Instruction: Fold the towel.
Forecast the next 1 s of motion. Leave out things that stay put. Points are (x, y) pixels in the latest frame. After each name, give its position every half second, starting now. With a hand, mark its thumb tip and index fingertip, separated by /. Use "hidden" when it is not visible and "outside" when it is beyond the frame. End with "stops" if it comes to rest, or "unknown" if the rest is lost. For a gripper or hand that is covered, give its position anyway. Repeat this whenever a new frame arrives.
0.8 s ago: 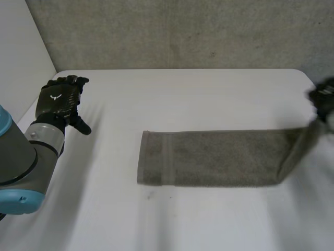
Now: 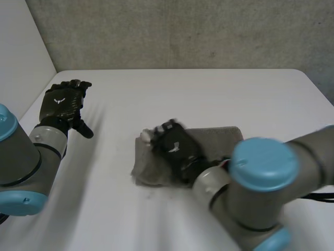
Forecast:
gray towel: (191, 157) (194, 158) (170, 154)
left robot hand: (91, 135)/(90, 85) (93, 137)/(93, 86) (110, 100)/(111, 37)
right robot hand: (151, 147)/(148, 136) (241, 165)/(236, 155) (131, 180)/(123, 178)

